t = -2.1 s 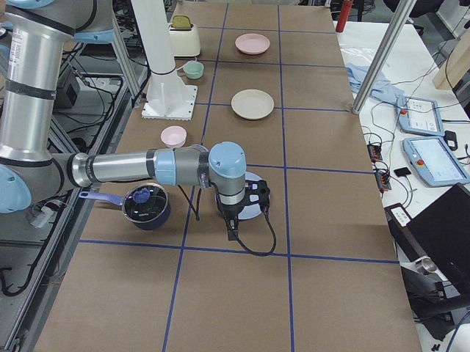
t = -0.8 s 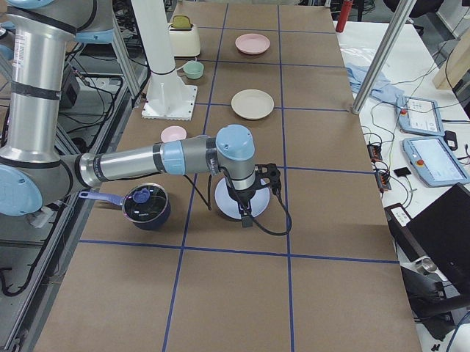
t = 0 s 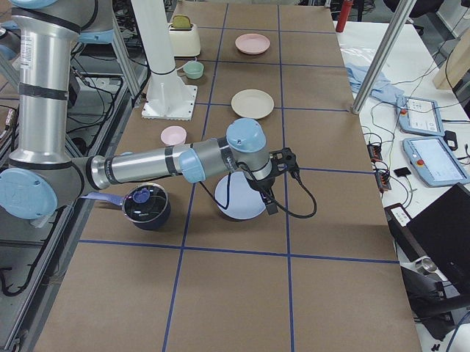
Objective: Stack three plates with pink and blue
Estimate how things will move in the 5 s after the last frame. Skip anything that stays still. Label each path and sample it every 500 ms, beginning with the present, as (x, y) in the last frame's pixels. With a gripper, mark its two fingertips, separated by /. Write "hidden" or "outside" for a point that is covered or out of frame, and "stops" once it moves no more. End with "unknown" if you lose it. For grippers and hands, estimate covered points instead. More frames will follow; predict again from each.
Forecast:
pink plate: (253, 44) (253, 44) (253, 44) (252, 44) (251, 43) (250, 42) (251, 42) (257, 44) (260, 57) (257, 89) (254, 98)
robot's left gripper: outside (270, 9)/(264, 14) (264, 25)/(259, 30) (258, 32)/(255, 37) (256, 36)/(253, 41) (254, 39)/(254, 40) (257, 31)/(257, 31) (266, 26)/(265, 27) (264, 49)/(264, 50) (259, 81)/(259, 81) (256, 88)/(256, 89)
robot's right gripper: (265, 187)/(273, 210) (267, 174)/(272, 195) stops

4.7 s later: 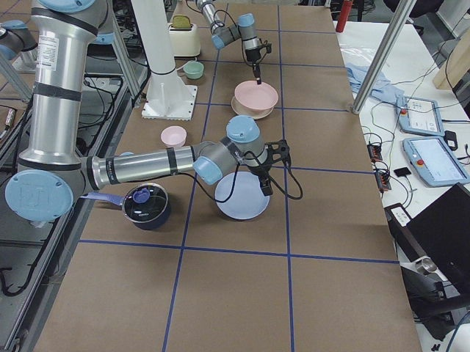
blue plate: (242, 195) (242, 195) (242, 195) (242, 195) (242, 195) (242, 195) (242, 195) (249, 179) (258, 157) (268, 134) (269, 98)
robot's left gripper: (259, 85)/(259, 85) (256, 89)/(256, 89) (255, 89)/(255, 90) (258, 79)/(256, 83) (264, 49)/(258, 54) (271, 34)/(263, 40) stops
robot's right gripper: (266, 171)/(271, 192) (266, 171)/(271, 192) (266, 171)/(271, 192) (266, 172)/(269, 194) (254, 182)/(256, 203) (246, 200)/(246, 218) (243, 211)/(243, 222) (242, 216)/(242, 224) (247, 204)/(248, 205) (268, 154)/(268, 155) (270, 114)/(270, 115)

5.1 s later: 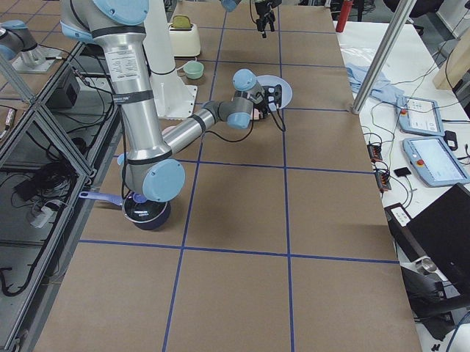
blue plate: (269, 92) (256, 94) (254, 99) stops
robot's left gripper: (271, 34)/(264, 40) (271, 34)/(264, 40) (271, 34)/(264, 40) (271, 34)/(264, 40) (271, 34)/(264, 40) (271, 33)/(264, 39) (274, 22)/(266, 30) (278, 2)/(270, 10) outside/(266, 1) outside outside
robot's right gripper: (268, 111)/(268, 112) (253, 107)/(253, 108) (251, 112)/(251, 113) (250, 113)/(250, 114) (253, 108)/(251, 117) (265, 104)/(264, 118) (285, 128)/(290, 142) (281, 174)/(290, 193) (253, 211)/(258, 235) (247, 220)/(250, 245) (246, 222)/(248, 247)

